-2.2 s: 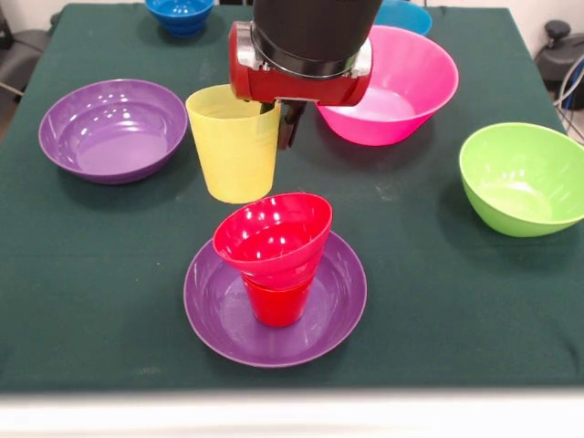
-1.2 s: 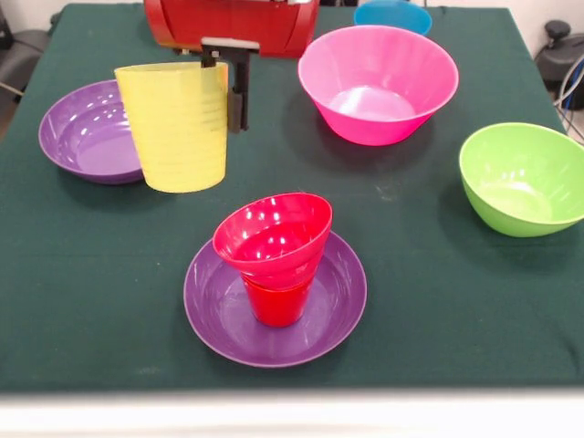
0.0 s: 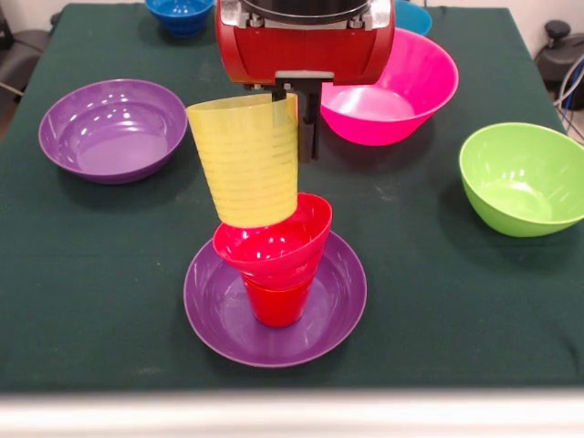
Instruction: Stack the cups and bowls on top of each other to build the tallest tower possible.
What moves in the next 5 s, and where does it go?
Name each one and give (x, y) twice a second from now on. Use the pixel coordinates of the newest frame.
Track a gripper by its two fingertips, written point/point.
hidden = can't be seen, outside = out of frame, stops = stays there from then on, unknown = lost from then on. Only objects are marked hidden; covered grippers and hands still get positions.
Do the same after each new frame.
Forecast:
yellow cup: (247, 158) (250, 158) (264, 158) (278, 157) (270, 154) (258, 160) (254, 171) (261, 183) (276, 203) (272, 217) (266, 225)
red bowl: (273, 239) (273, 239) (273, 239) (273, 239) (273, 239) (273, 239) (273, 239) (274, 235) (277, 227) (276, 245) (271, 254)
robot gripper: (280, 160)/(306, 162) (283, 159)/(308, 162) (295, 159)/(320, 162) (309, 157)/(333, 160) (299, 155)/(323, 157) (287, 162)/(310, 164) (282, 173)/(305, 176) (288, 186)/(310, 189) (300, 207)/(321, 210) (297, 219)/(318, 222) (291, 229)/(313, 232)

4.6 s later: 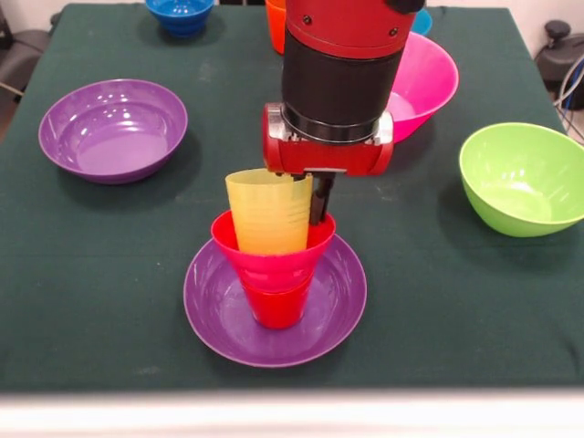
yellow cup: (269, 218) (268, 226) (277, 229) (283, 231) (284, 232) (283, 228) (280, 223) stops
robot gripper: (295, 221)/(316, 224) (288, 232)/(315, 235) (276, 246)/(327, 249) (270, 251)/(330, 255) (266, 258)/(328, 262) (266, 242)/(328, 247) (267, 216)/(328, 220) (266, 204)/(330, 210) (265, 198)/(334, 202) (271, 179)/(342, 182) (295, 127)/(366, 130)

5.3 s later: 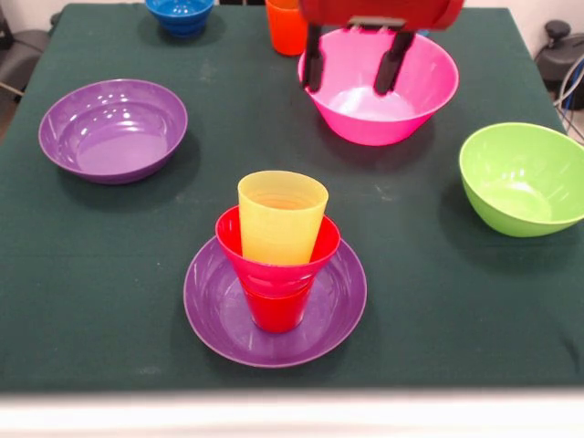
robot gripper: (311, 90)/(382, 94) (412, 82)/(480, 82) (443, 123)/(505, 120) (416, 187)/(470, 183) (401, 212)/(451, 209) (403, 206)/(453, 203) (417, 182)/(471, 178) (412, 169)/(472, 167) (345, 141)/(408, 142) (194, 59)/(255, 67) (117, 21)/(171, 33)

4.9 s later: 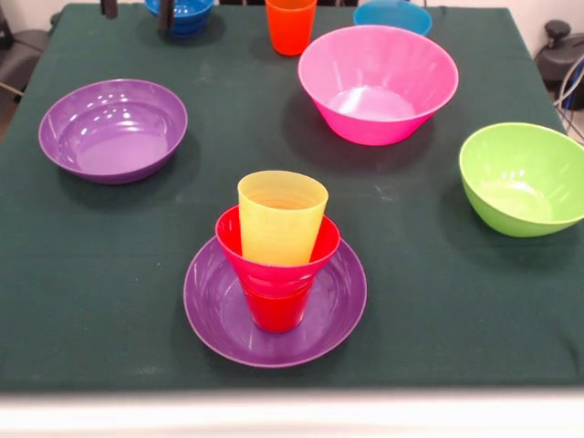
robot gripper: (109, 17)/(165, 30) (153, 30)/(203, 37) (214, 15)/(258, 19) (216, 3)/(256, 6) (210, 7)/(247, 9) (214, 12)/(250, 12) (215, 14)/(250, 13) (210, 11)/(245, 10) outside outside (181, 3)/(219, 3)

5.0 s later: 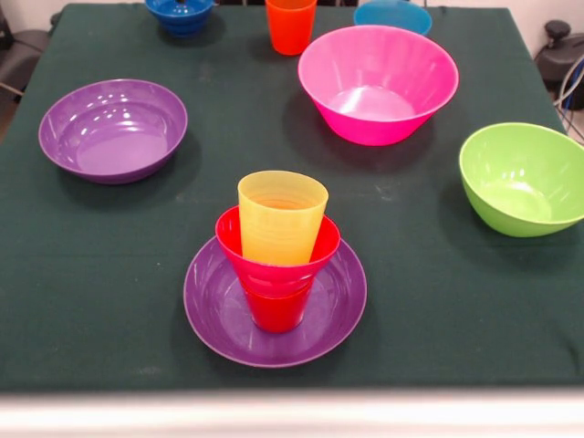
dark blue bowl: (180, 11) (180, 11) (181, 11) (190, 9) (189, 9) (184, 19) (179, 37) (174, 60) (171, 76) (206, 125) (257, 157)
robot gripper: (181, 3)/(219, 3) (201, 9)/(228, 5) (208, 5)/(222, 5) outside outside (212, 3)/(224, 3) (210, 23)/(223, 24) (208, 46)/(223, 46) (214, 59)/(231, 59) (257, 101)/(279, 100) (315, 127)/(339, 125)

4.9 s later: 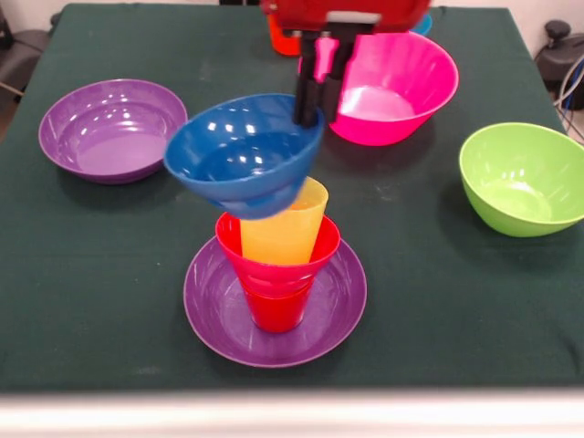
yellow cup: (281, 224) (281, 224) (281, 224) (281, 224) (281, 224) (281, 224) (281, 224) (281, 224) (268, 221) stops
dark blue bowl: (245, 154) (301, 168) (299, 174) (264, 168) (239, 156) (235, 129) (258, 129) (252, 136) (245, 142) (252, 143) (262, 147)
robot gripper: (304, 126)/(328, 123) (360, 133)/(387, 130) (358, 142)/(384, 140) (319, 143)/(344, 140) (293, 136)/(315, 133) (291, 108)/(313, 107) (311, 109)/(333, 107) (303, 118)/(323, 116) (294, 130)/(314, 129) (301, 137)/(320, 135) (312, 138)/(330, 136)

